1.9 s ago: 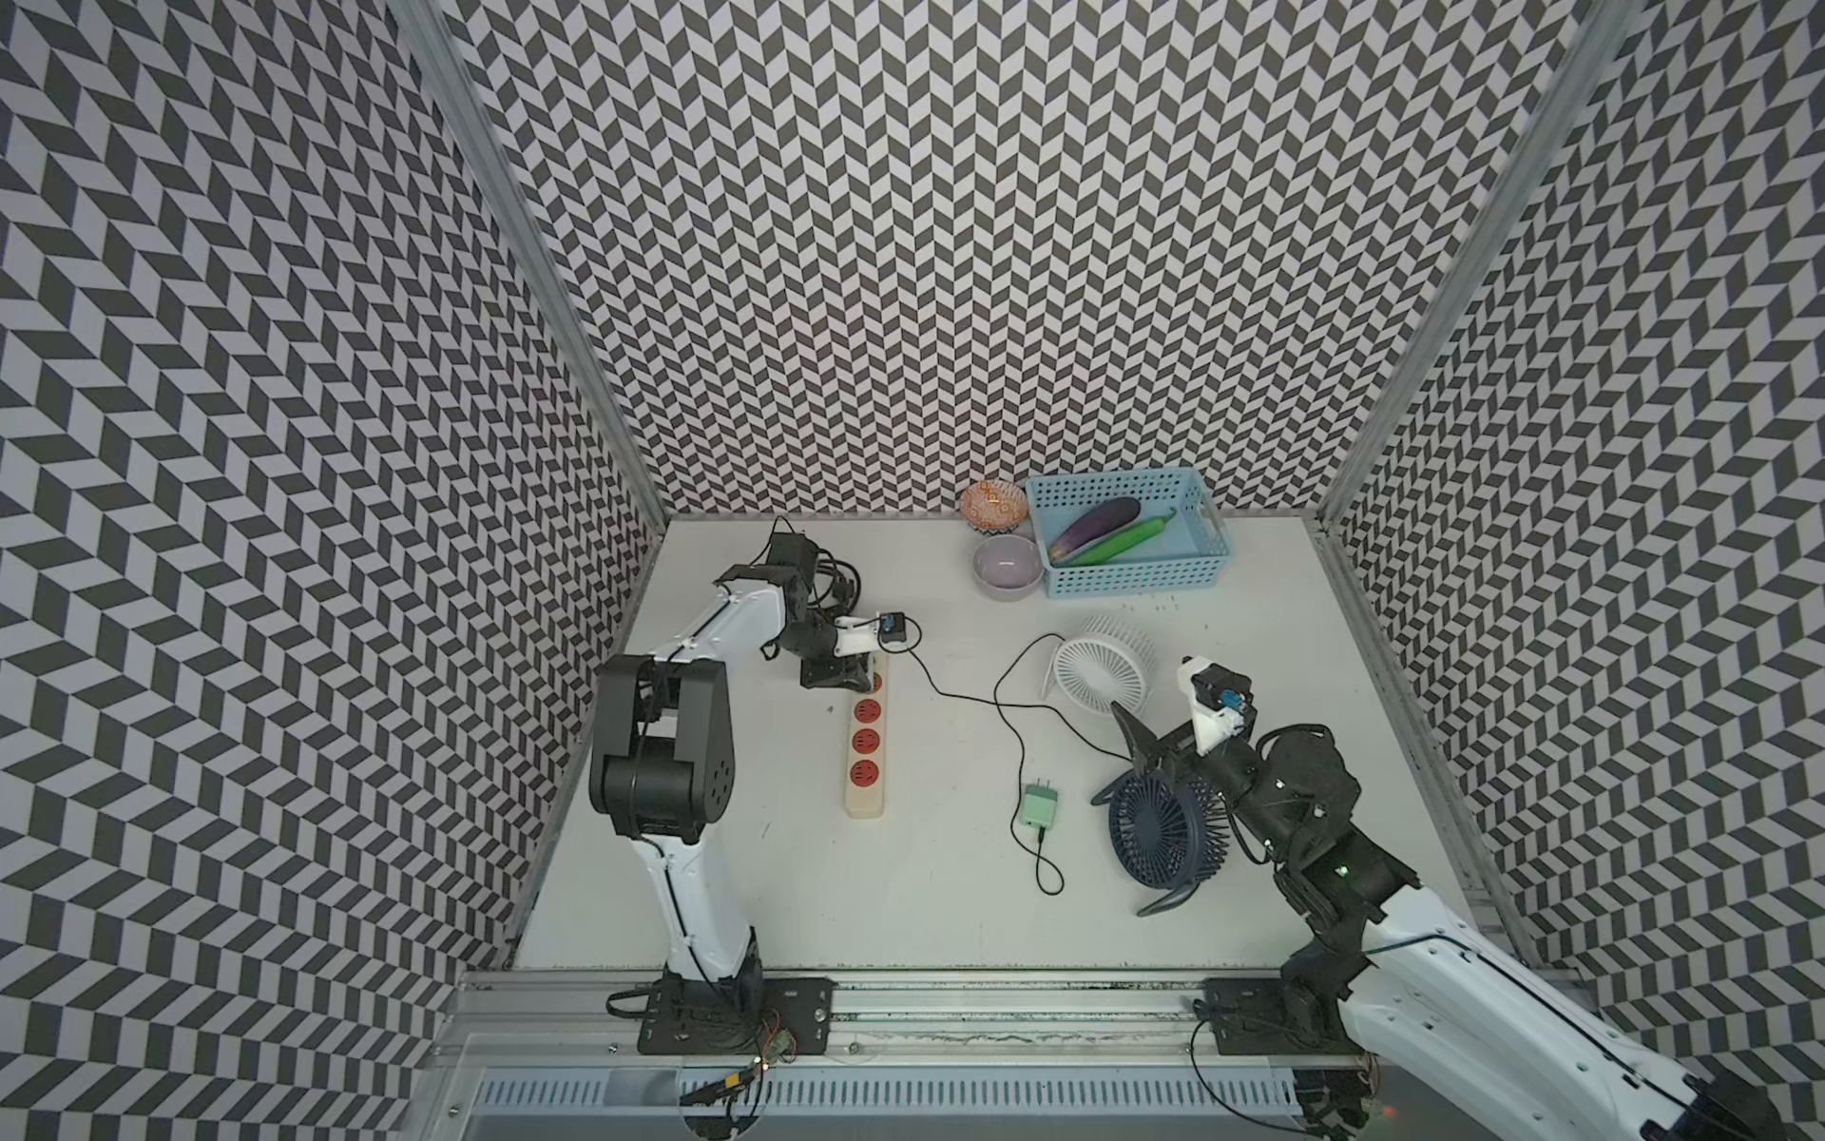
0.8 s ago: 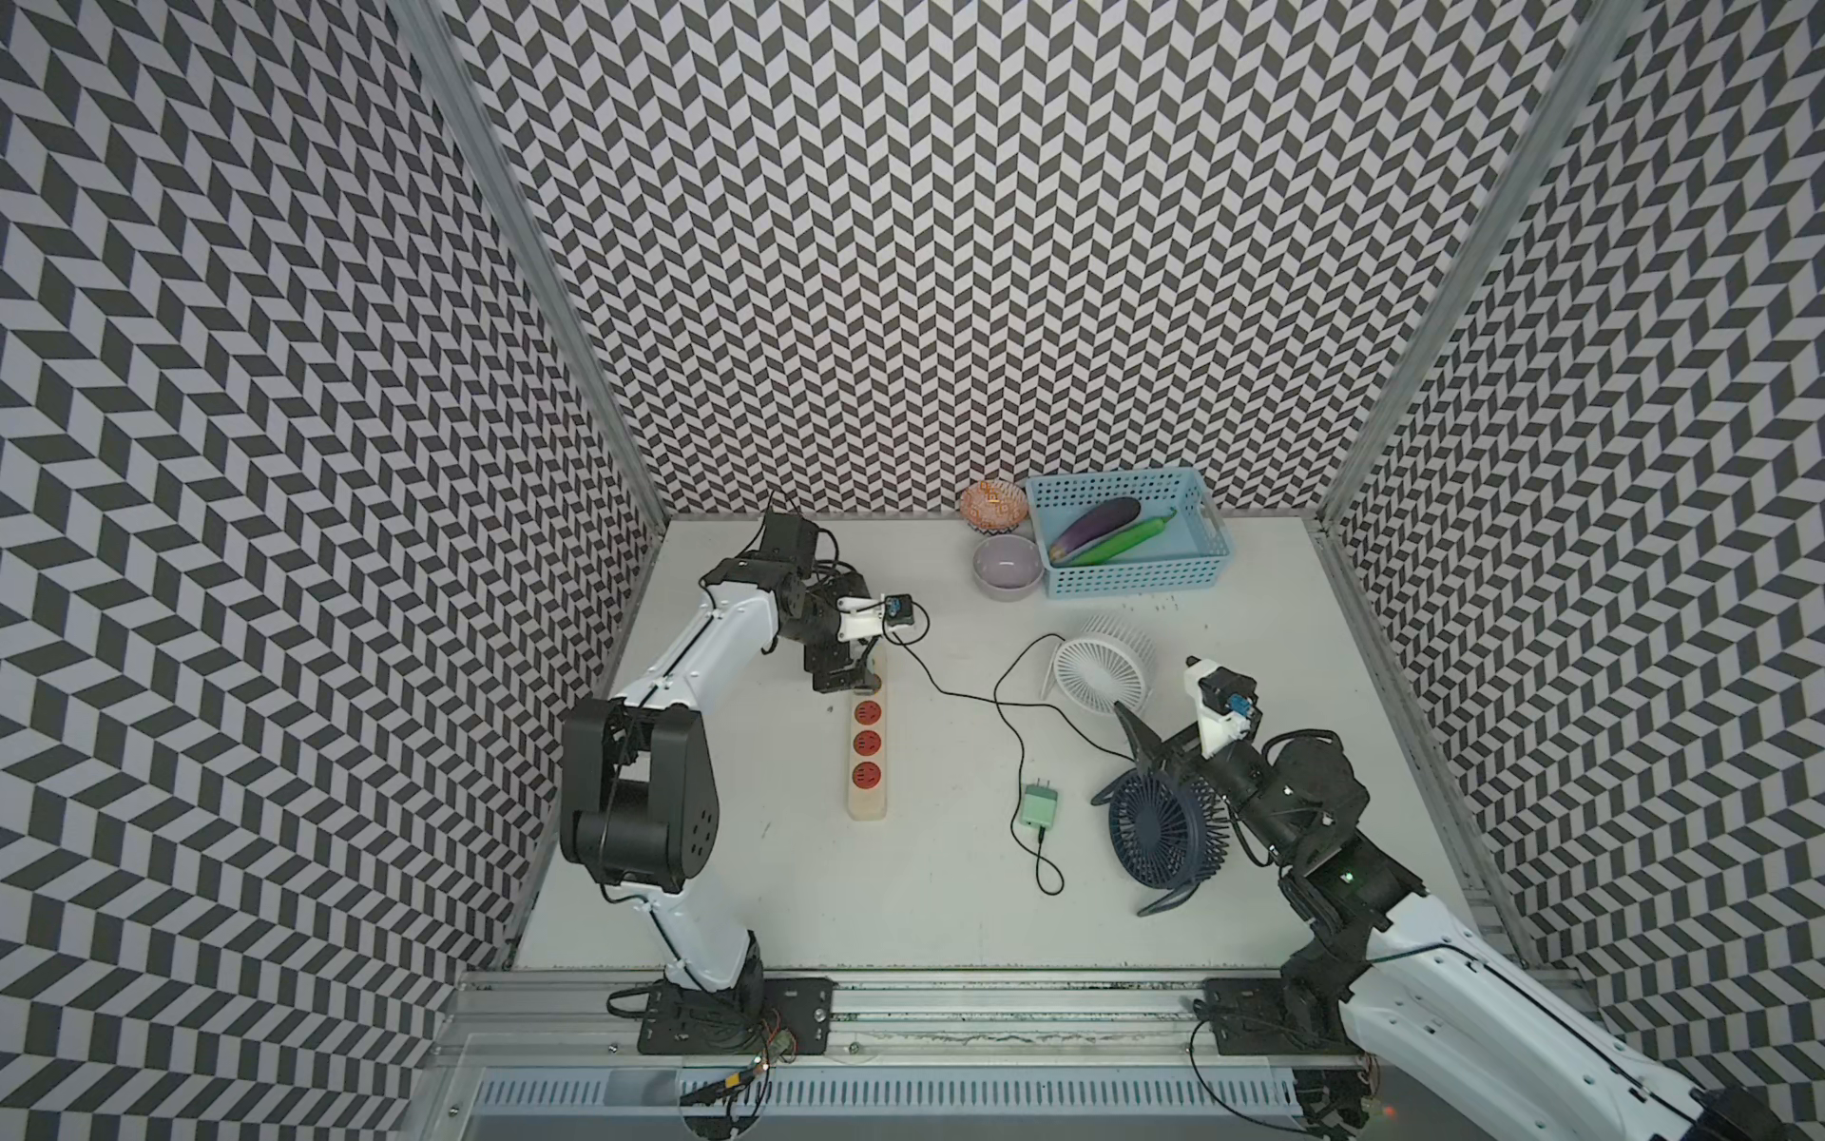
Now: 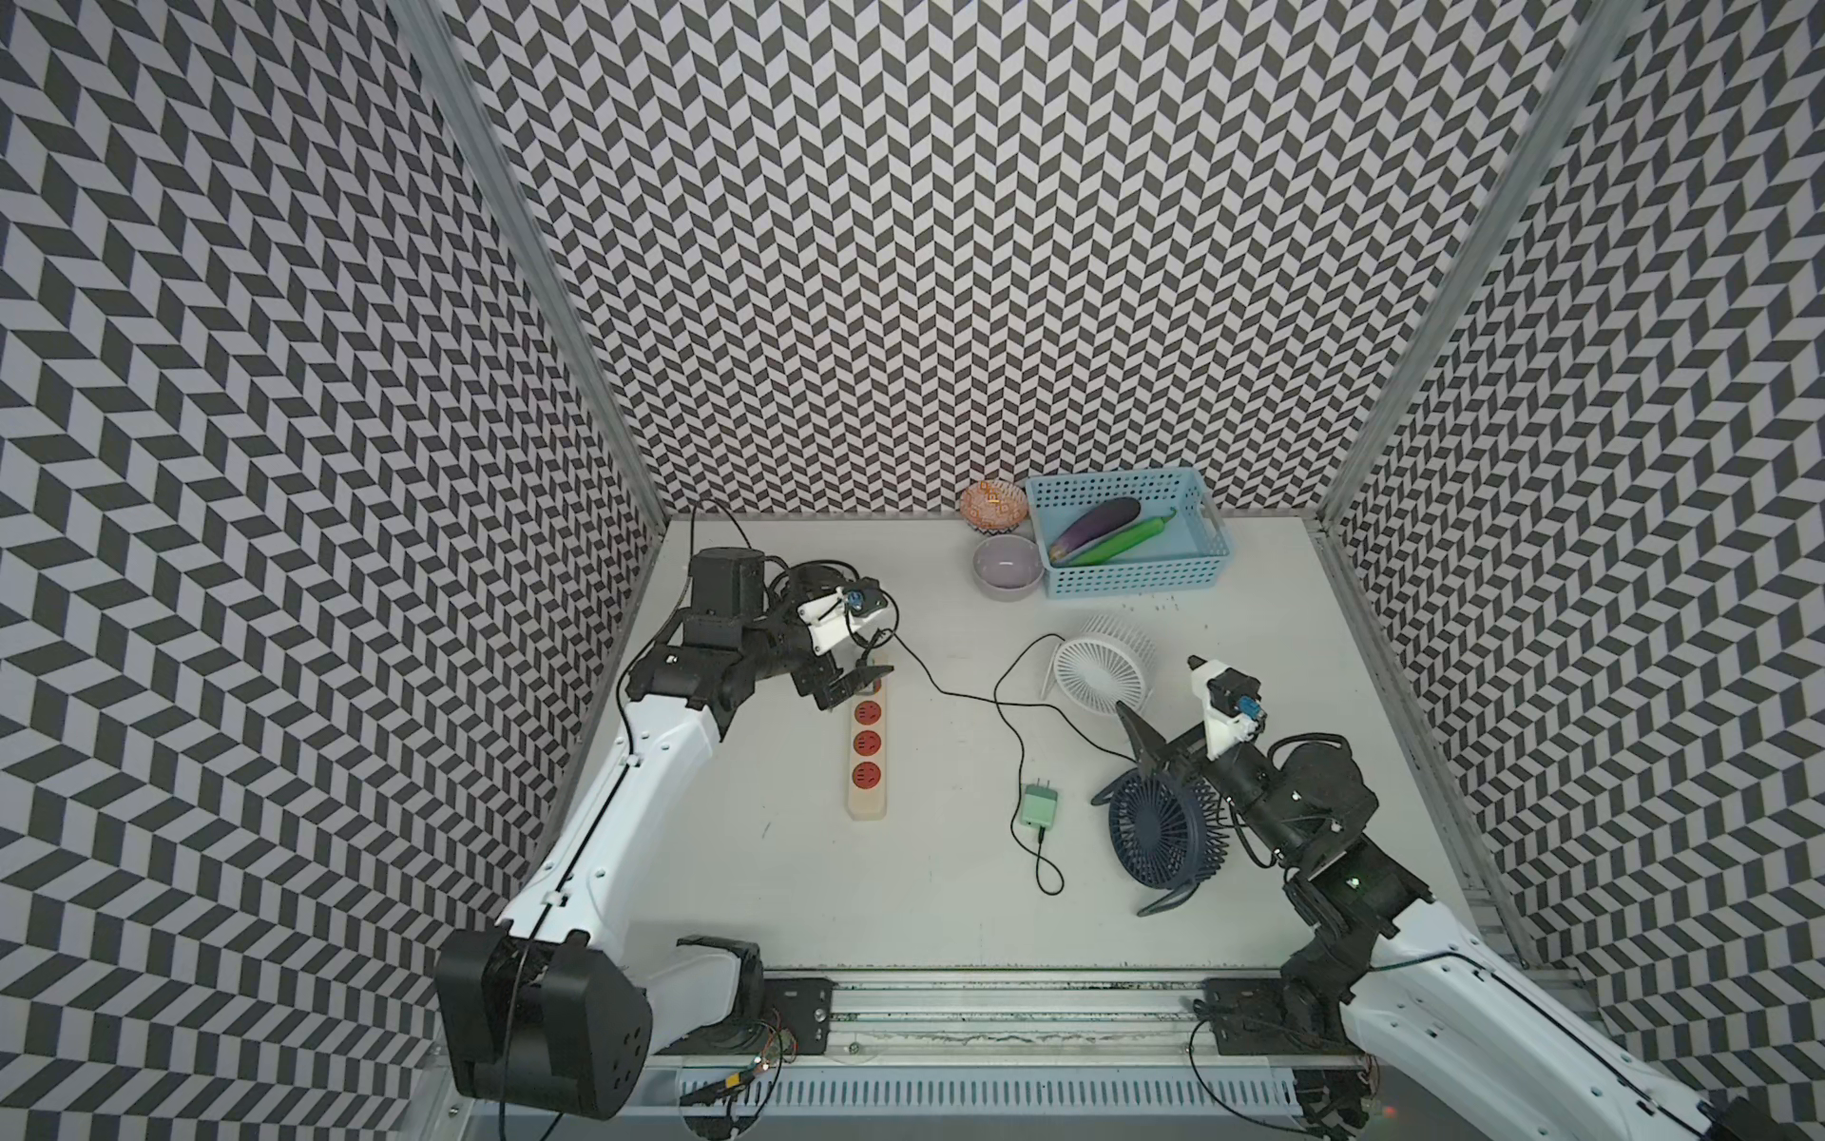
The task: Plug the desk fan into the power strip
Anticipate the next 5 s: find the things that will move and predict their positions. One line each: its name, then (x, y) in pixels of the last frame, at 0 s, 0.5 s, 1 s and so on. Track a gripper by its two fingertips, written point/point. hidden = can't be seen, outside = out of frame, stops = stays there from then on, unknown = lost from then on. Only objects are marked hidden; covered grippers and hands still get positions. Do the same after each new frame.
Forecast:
robot's left gripper: (852, 588)/(885, 663) (821, 601)/(883, 651) (777, 628)/(846, 658) stops
robot's right gripper: (1118, 704)/(1186, 662) (1104, 693)/(1170, 651) (1050, 712)/(1114, 687) (1010, 769)/(1075, 746) (1014, 808)/(1068, 791) (1019, 825)/(1068, 809) (1003, 782)/(1051, 748) (1029, 801)/(1037, 730) (1036, 853)/(1016, 776) (1051, 884)/(1032, 807) (1066, 870)/(1049, 791)

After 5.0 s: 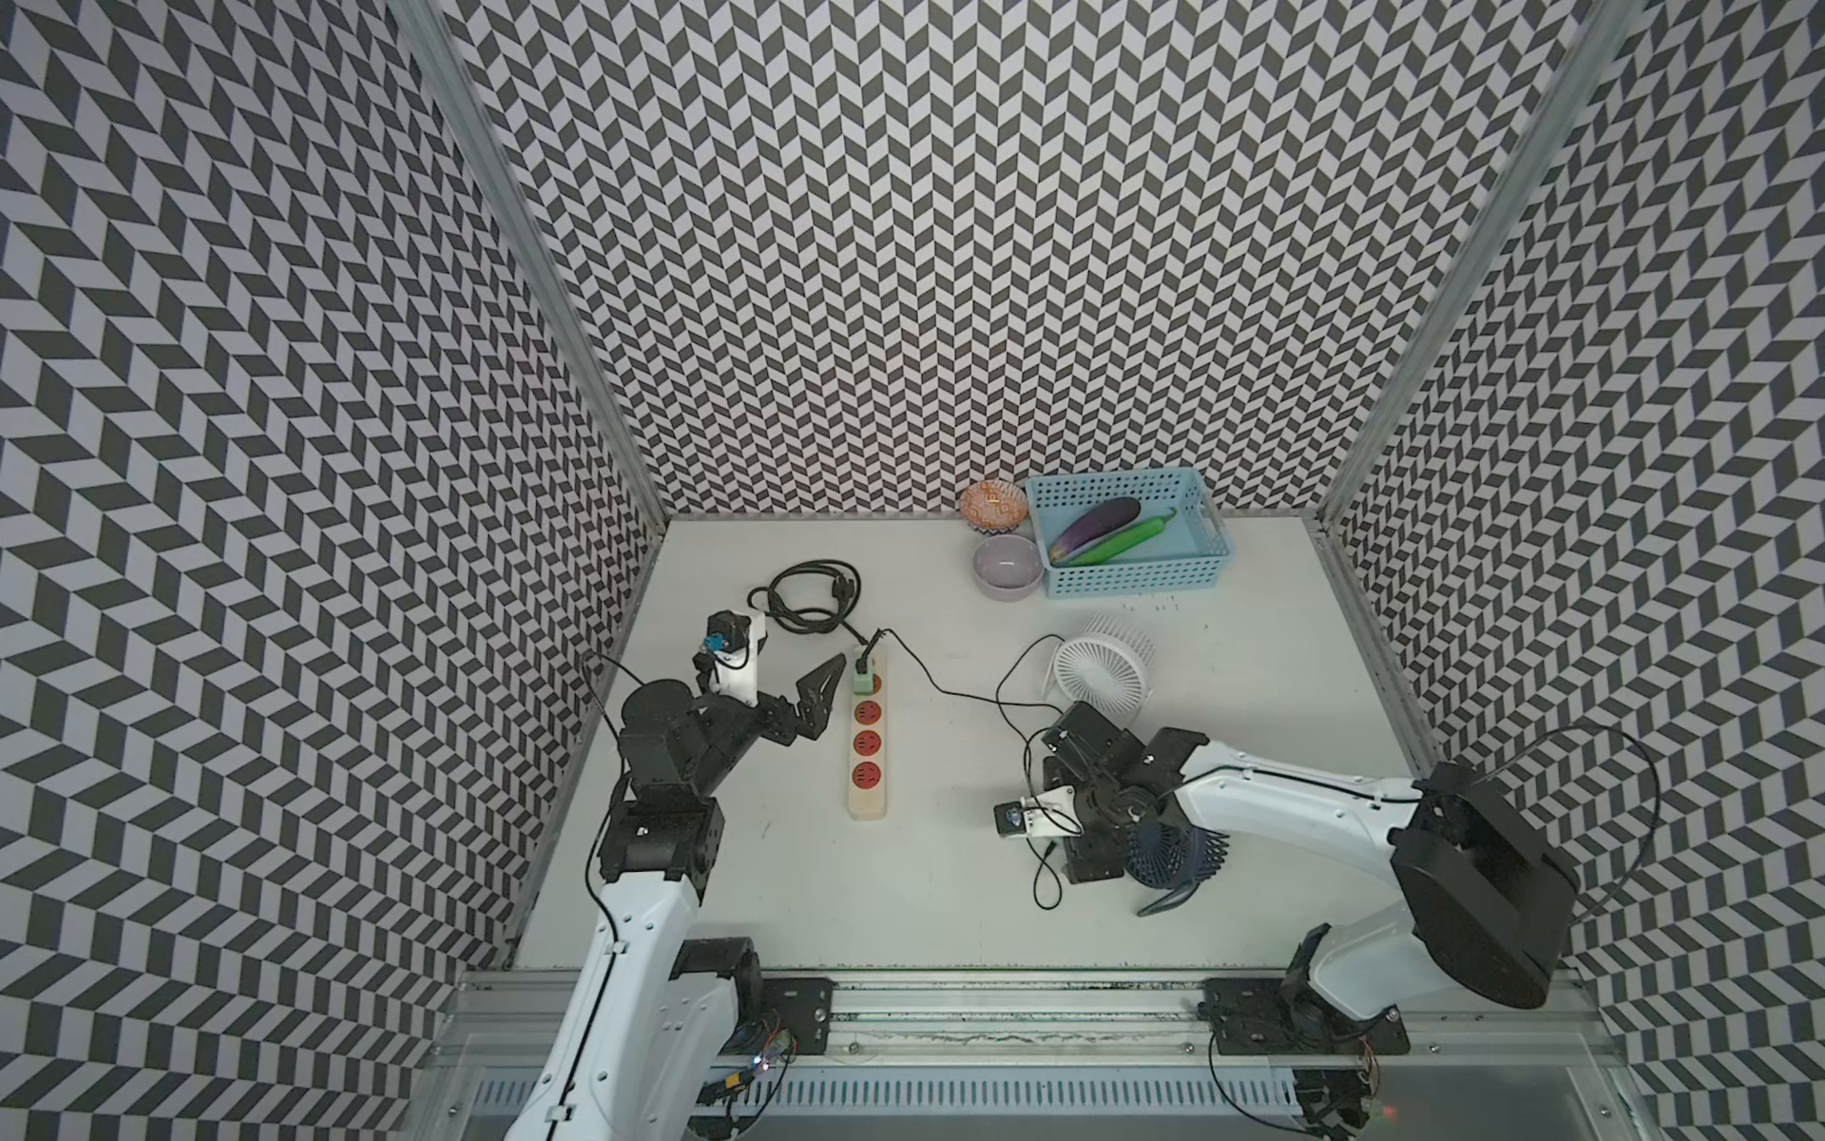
green plug adapter: (1049, 822) (1058, 833) (1058, 853) (1058, 869) (1056, 872) (1050, 867) (1029, 839) (990, 796) (965, 778) (956, 768) (938, 773)
robot's left gripper: (765, 635)/(837, 658) (765, 636)/(837, 659) (766, 636)/(837, 659) (765, 635)/(837, 659) (765, 635)/(837, 659) (776, 640)/(846, 672) (817, 648)/(872, 710) (864, 671)/(893, 755) (910, 697)/(917, 788) (928, 703)/(926, 797) (932, 721)/(930, 784)
robot's right gripper: (1066, 870)/(1049, 791) (1073, 875)/(1060, 804) (1070, 881)/(1061, 826) (1076, 897)/(1066, 847) (1068, 888)/(1061, 849) (1064, 886)/(1057, 848) (1041, 851)/(1037, 813) (996, 810)/(995, 770) (965, 803)/(968, 763) (962, 786)/(968, 747) (941, 792)/(946, 751)

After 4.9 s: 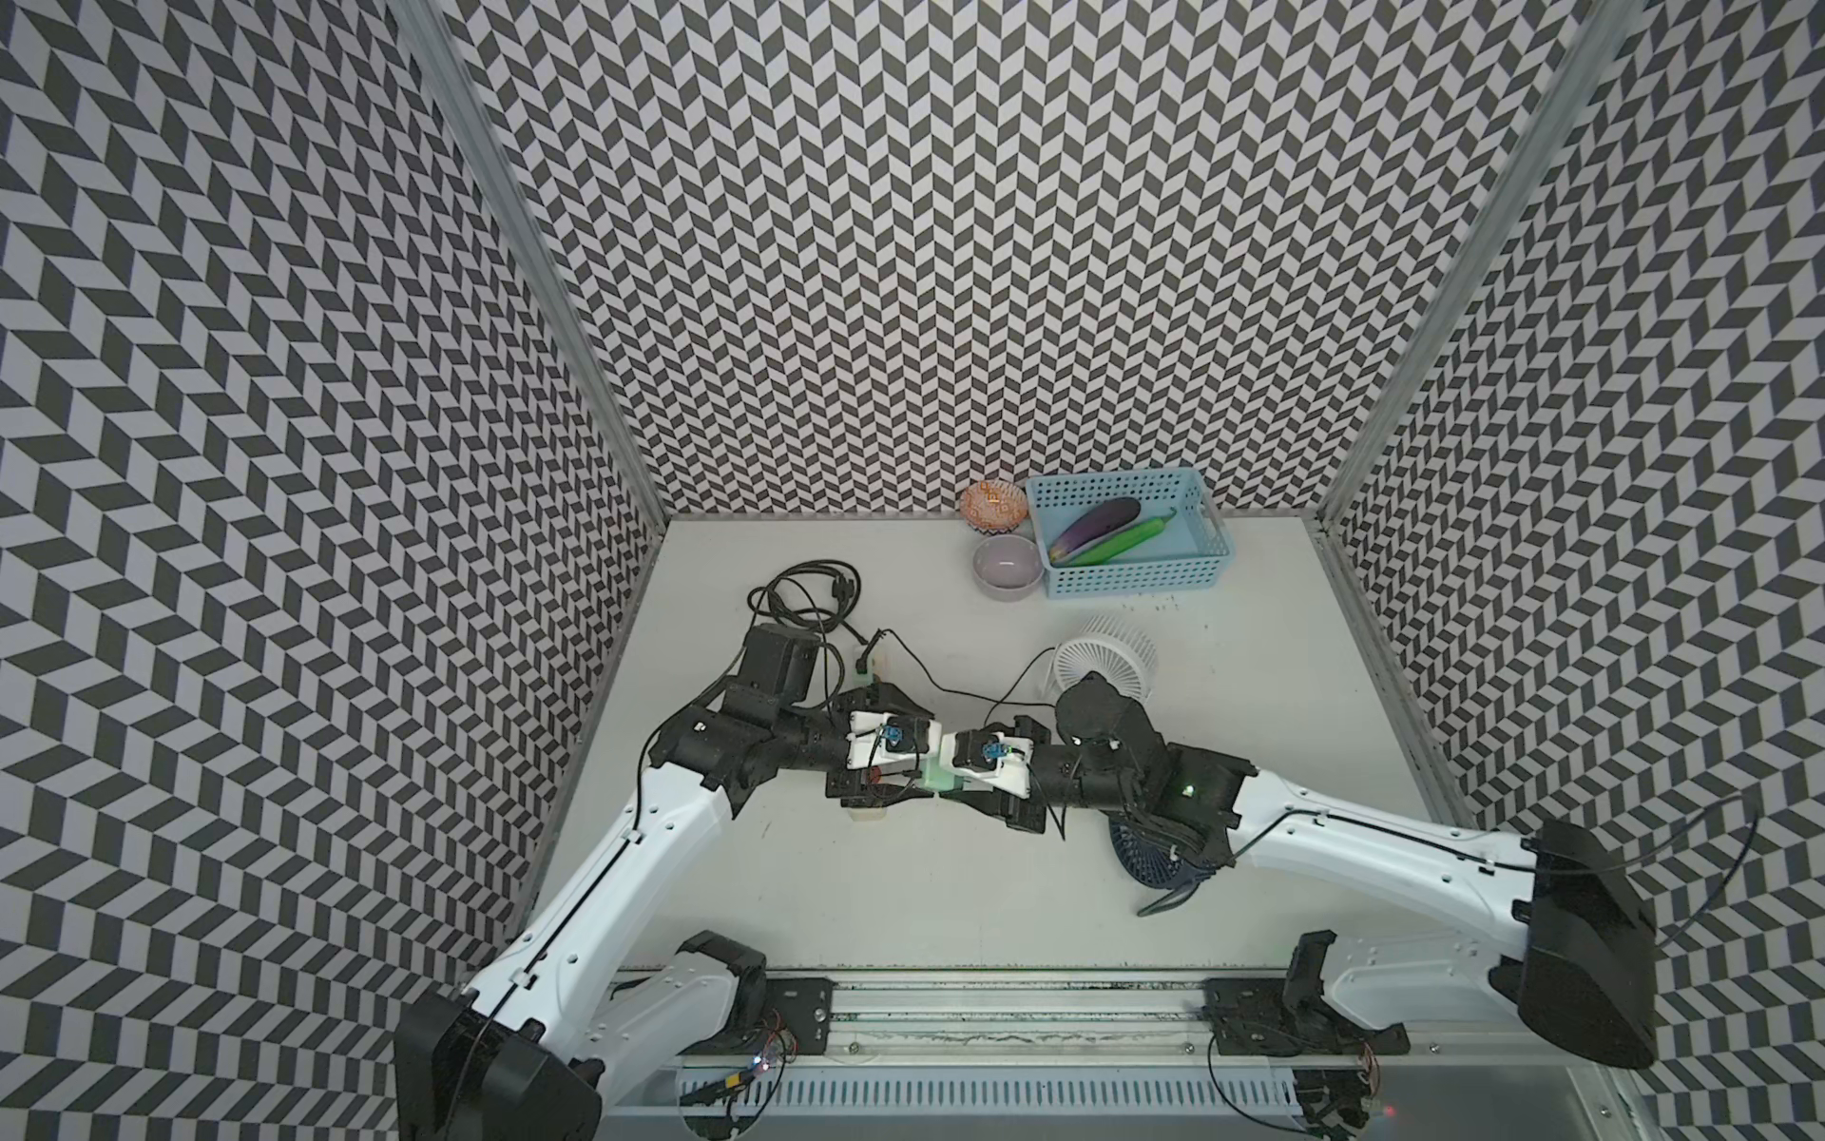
green plug adapter: (938, 773) (938, 773) (940, 775) (941, 776) (942, 775) (943, 772) (941, 765) (938, 759) (901, 750) (873, 742) (862, 735)
robot's left gripper: (931, 716)/(929, 787) (934, 727)/(930, 785) (934, 732)/(928, 794) (943, 733)/(936, 785) (940, 736)/(934, 783) (942, 743)/(937, 778) (942, 743)/(937, 777) (931, 734)/(928, 767) (887, 723)/(888, 755) (858, 719)/(860, 748) (851, 715)/(853, 742)
robot's right gripper: (942, 793)/(947, 752) (940, 791)/(946, 749) (941, 791)/(947, 749) (944, 792)/(950, 751) (944, 793)/(949, 752) (945, 791)/(951, 750) (945, 790)/(951, 748) (964, 811)/(980, 730) (1050, 769)/(1091, 691) (1071, 760)/(1121, 690) (1070, 759)/(1120, 690)

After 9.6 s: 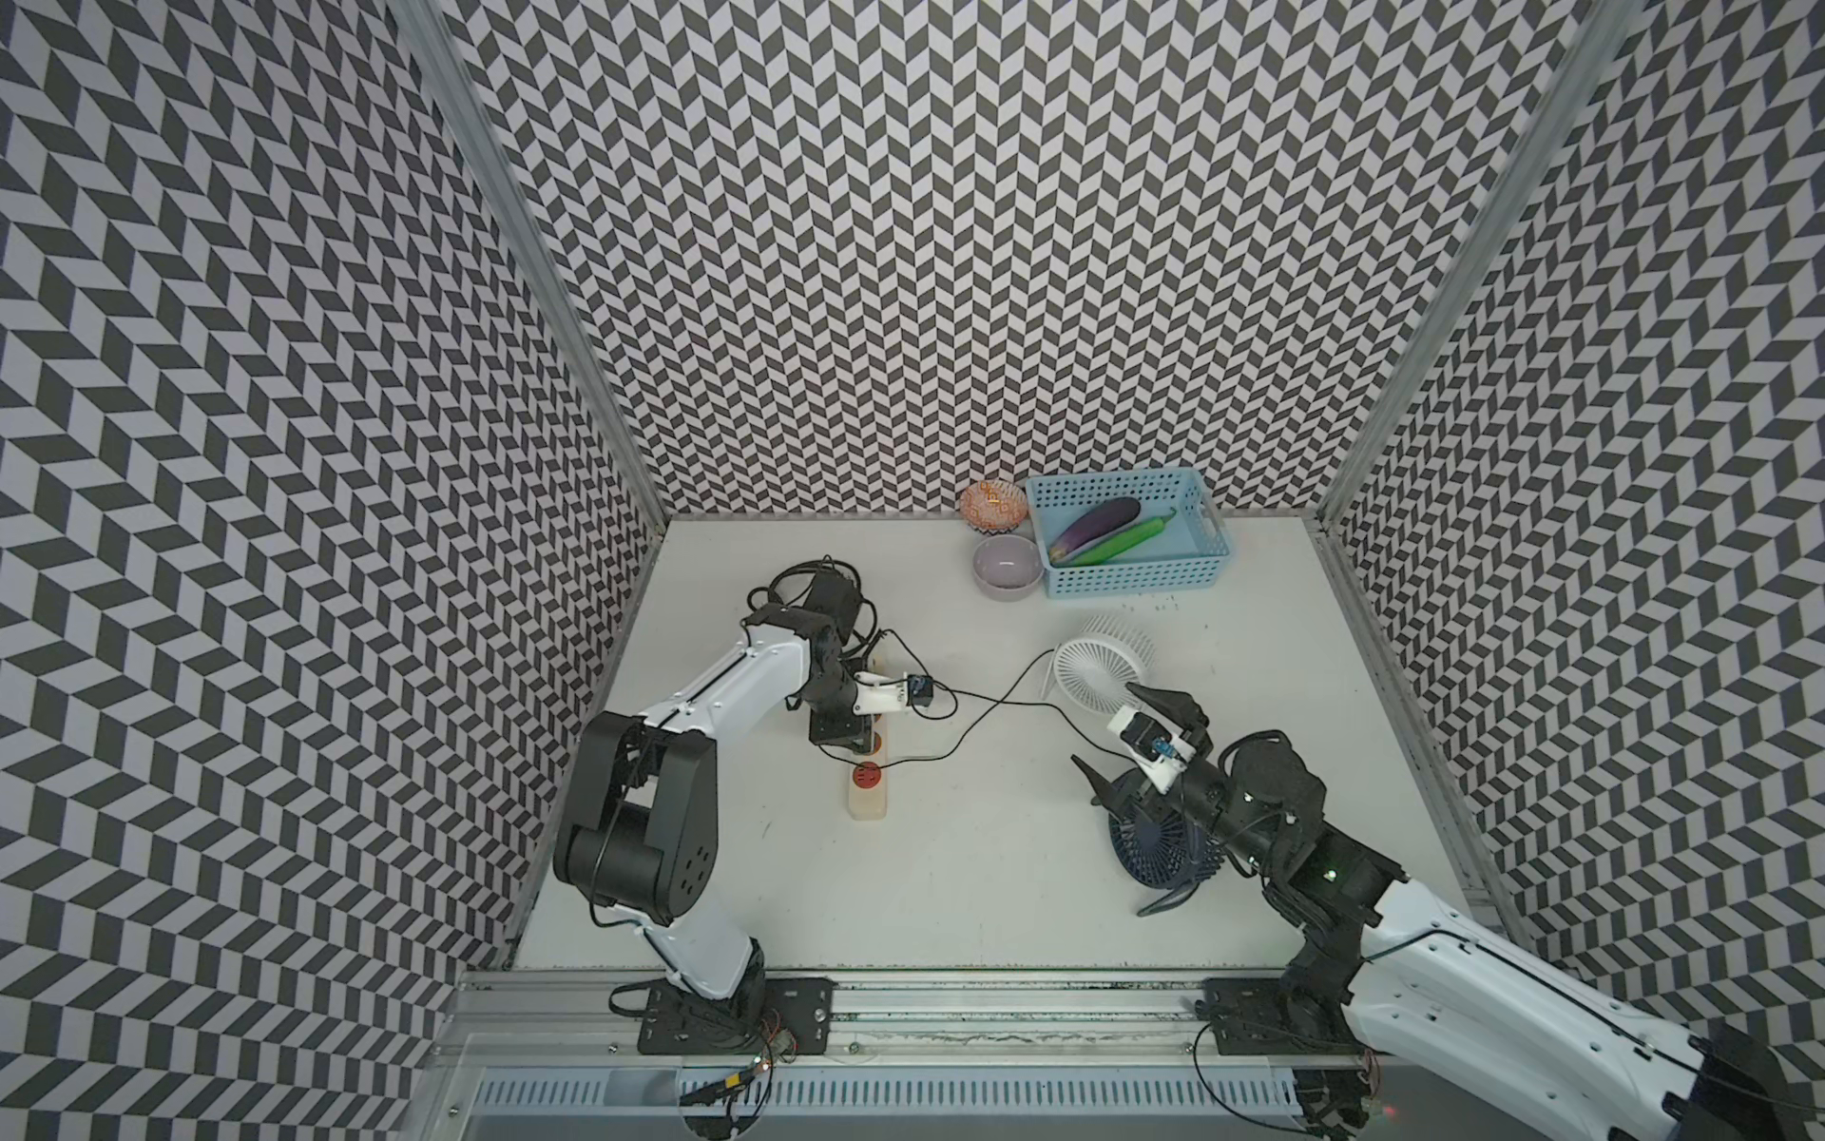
robot's left gripper: (864, 727)/(864, 751) (866, 723)/(865, 748) (874, 703)/(874, 746) (886, 632)/(890, 700) (833, 572)/(874, 641) (770, 614)/(837, 648) (744, 624)/(816, 639) (740, 623)/(812, 634) (743, 625)/(815, 634) (753, 656)/(823, 668) (749, 654)/(819, 663)
robot's right gripper: (1074, 756)/(1127, 689) (1077, 753)/(1130, 686) (1080, 750)/(1135, 684) (1085, 716)/(1146, 651) (1136, 649)/(1214, 608) (1212, 591)/(1302, 582) (1242, 608)/(1326, 620) (1239, 629)/(1317, 646) (1223, 631)/(1299, 645) (1213, 648)/(1287, 658) (1214, 644)/(1288, 654)

